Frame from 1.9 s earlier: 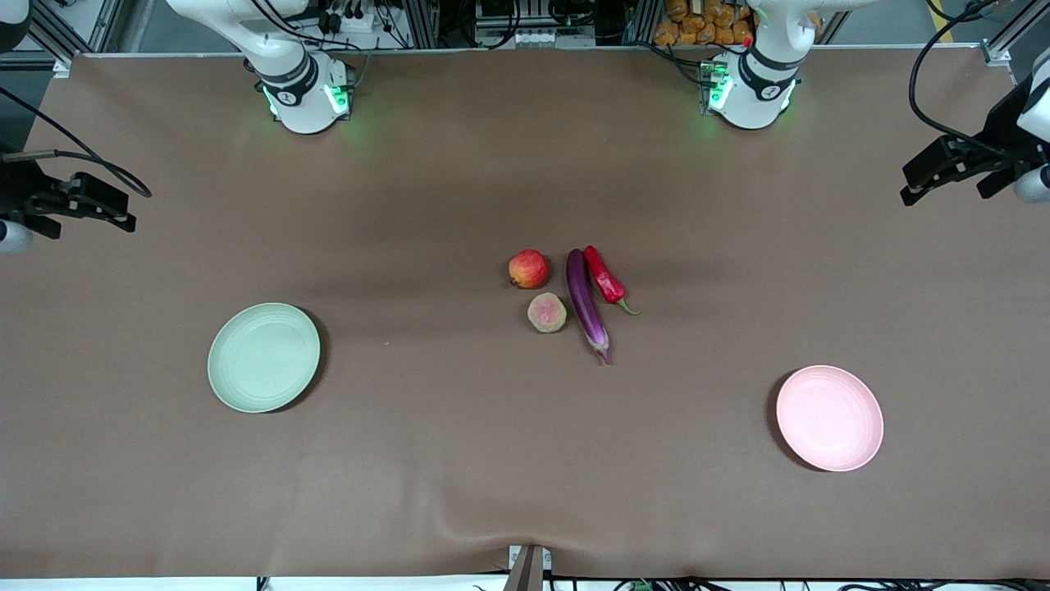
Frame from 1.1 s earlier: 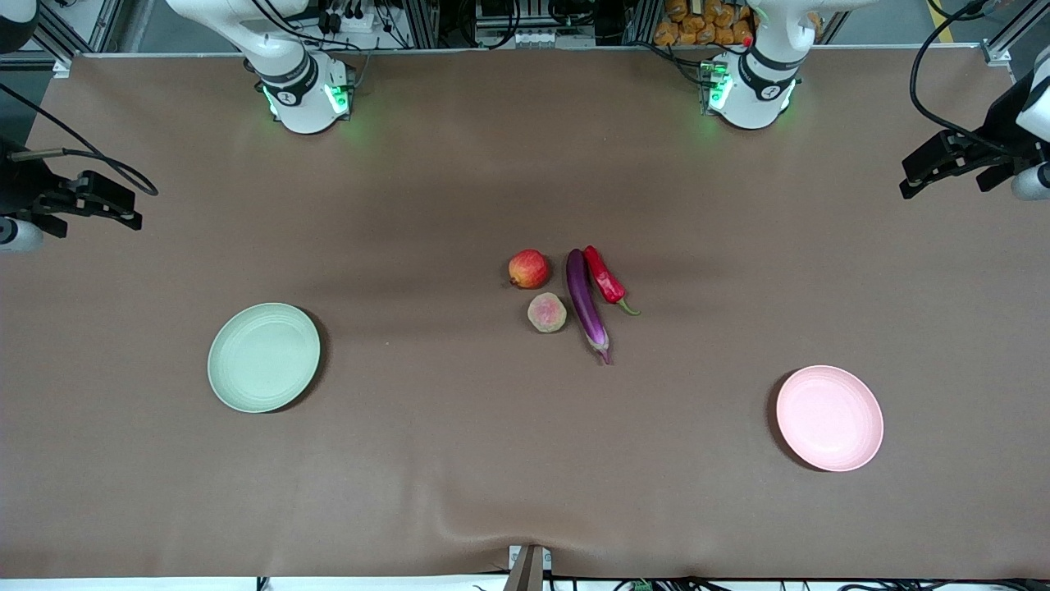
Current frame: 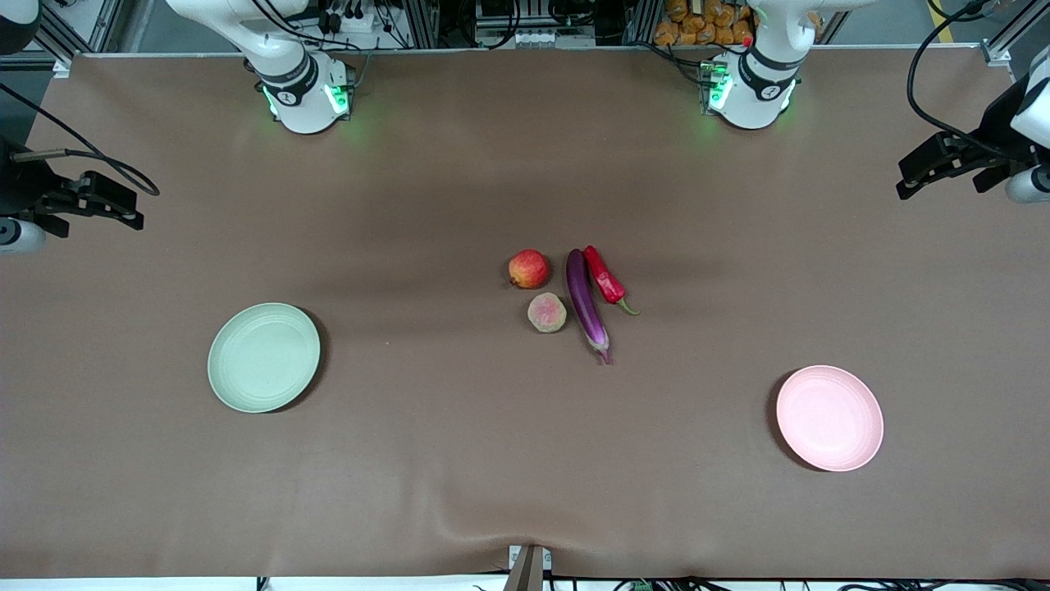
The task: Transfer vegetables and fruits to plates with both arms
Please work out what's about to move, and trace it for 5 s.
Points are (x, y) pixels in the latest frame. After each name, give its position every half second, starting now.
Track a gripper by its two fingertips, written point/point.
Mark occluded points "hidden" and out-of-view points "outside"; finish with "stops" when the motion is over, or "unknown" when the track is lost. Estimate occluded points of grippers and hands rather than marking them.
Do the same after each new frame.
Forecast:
red chili pepper: (607, 279) (607, 279) (607, 279) (607, 279) (607, 279) (607, 279) (607, 279) (607, 279) (622, 286) (639, 293) (731, 332)
robot's left gripper: (901, 195)/(971, 188) (899, 196)/(968, 189) (869, 211)/(936, 207) (768, 269)/(826, 260) (657, 289)/(702, 270) (602, 289)/(641, 268) (587, 282)/(621, 260) (591, 283)/(623, 262) (594, 287)/(617, 272) (627, 302)/(639, 293) (727, 349)/(738, 337)

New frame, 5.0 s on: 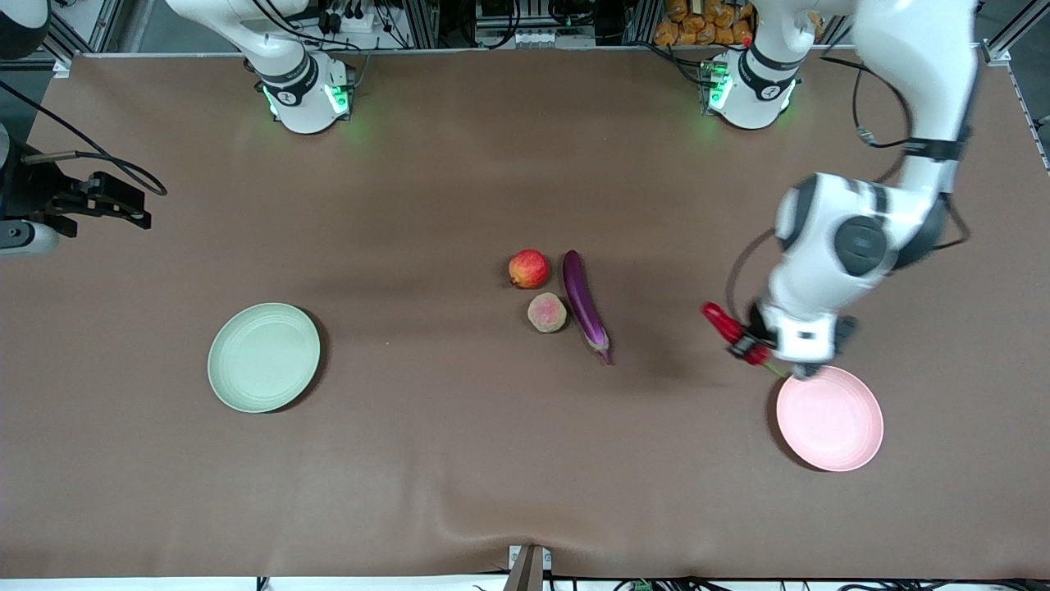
red chili pepper: (737, 335) (837, 378) (860, 398) (855, 406) (847, 413) stops
red pomegranate: (528, 269) (528, 269) (528, 269) (528, 269) (528, 269) (528, 269) (528, 269) (493, 280) (393, 313) (303, 329) (272, 337)
robot's left gripper: (735, 352)/(746, 340) (835, 396)/(845, 383) (857, 412)/(867, 401) (861, 424)/(870, 412) (855, 428)/(868, 412) (844, 423)/(871, 392) (763, 392)/(787, 352) (680, 365)/(700, 323) (648, 358)/(667, 318) (615, 347)/(637, 310) (587, 335)/(614, 305)
robot's right gripper: (80, 231)/(147, 223) (132, 277)/(193, 268) (304, 300)/(354, 303) (432, 283)/(478, 292) (495, 266)/(538, 276) (502, 271)/(542, 282) (507, 267)/(540, 279) (495, 271)/(527, 281) (391, 316)/(426, 325) (268, 340)/(305, 343) (244, 340)/(278, 341)

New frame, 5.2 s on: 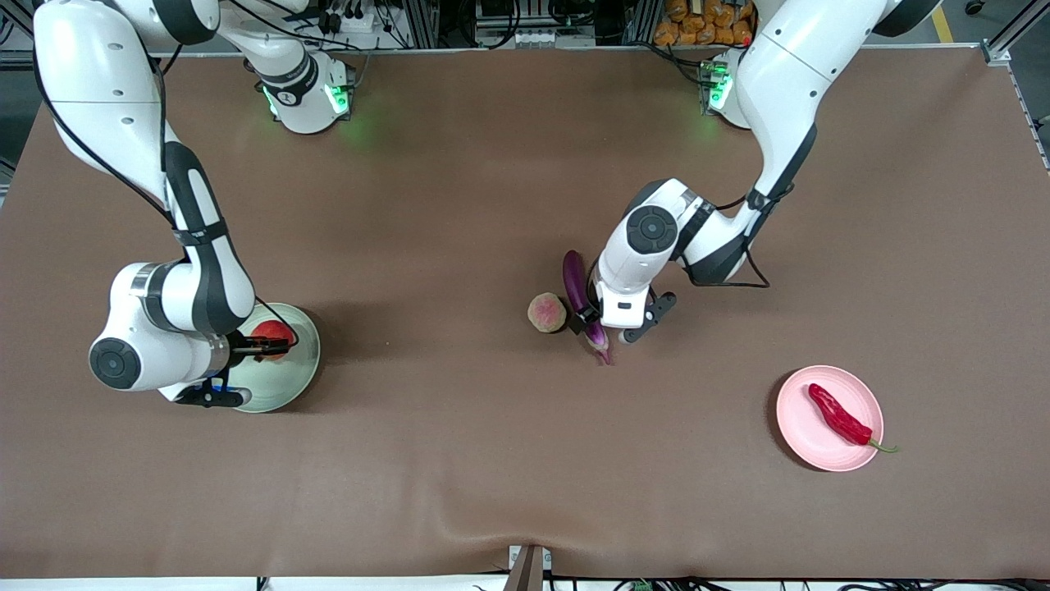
purple eggplant: (586, 304) (586, 304) (586, 304) (584, 303) (582, 303) (621, 300) (671, 311) (720, 328) (779, 347) (833, 365) (867, 385)
pink-green peach: (546, 312) (546, 309) (543, 309) (538, 309) (538, 309) (538, 309) (538, 309) (538, 309) (504, 321) (432, 342) (287, 361)
robot's left gripper: (579, 327)/(609, 300) (562, 313)/(592, 290) (566, 311)/(596, 289) (560, 316)/(587, 297) (567, 313)/(580, 304) (607, 311)/(619, 300) (653, 319)/(667, 307) (699, 340)/(713, 329) (773, 360)/(788, 350) (812, 371)/(828, 363) (845, 393)/(859, 384)
robot's right gripper: (241, 341)/(283, 343) (230, 357)/(274, 358) (263, 359)/(306, 365) (311, 349)/(352, 364) (348, 336)/(386, 360) (388, 318)/(425, 345) (470, 303)/(501, 334) (516, 304)/(543, 335) (525, 308)/(546, 333) (404, 339)/(432, 366) (269, 360)/(297, 382)

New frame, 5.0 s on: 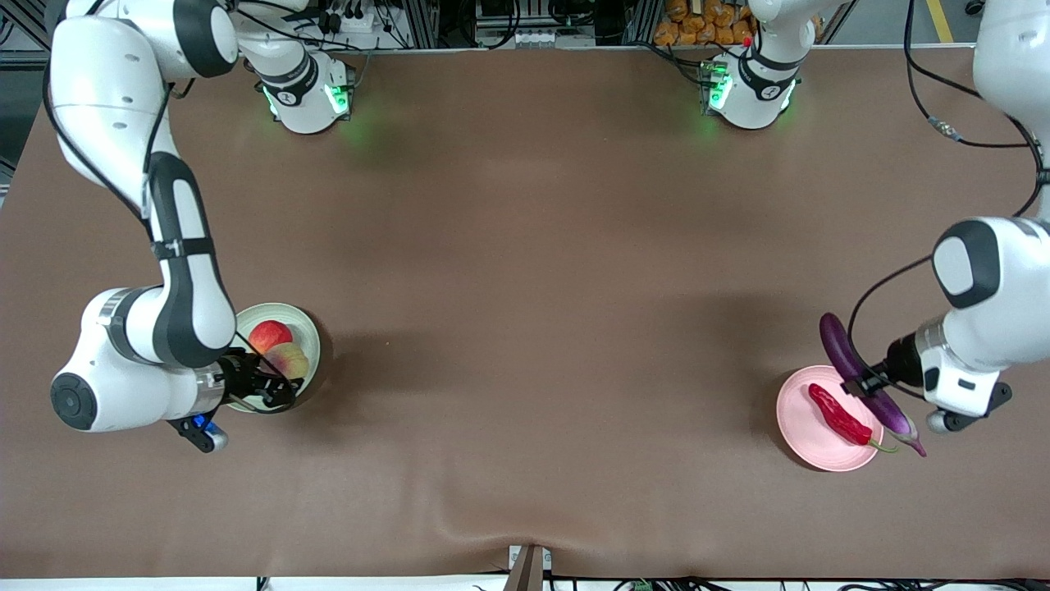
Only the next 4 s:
purple eggplant: (866, 382) (869, 405) (849, 420) (834, 433) (829, 440) stops
robot's left gripper: (845, 389)/(859, 380) (851, 416)/(862, 406) (834, 429)/(844, 418) (808, 450)/(818, 439) (817, 450)/(830, 437) (827, 451)/(856, 423) (906, 381)/(959, 362) (947, 291)/(1016, 279) (931, 236)/(1000, 223)
robot's right gripper: (272, 360)/(301, 382) (274, 359)/(301, 378) (256, 364)/(290, 386) (219, 373)/(258, 393) (125, 293)/(183, 303) (34, 257)/(112, 250) (38, 239)/(113, 228) (44, 231)/(115, 221) (26, 225)/(100, 216)

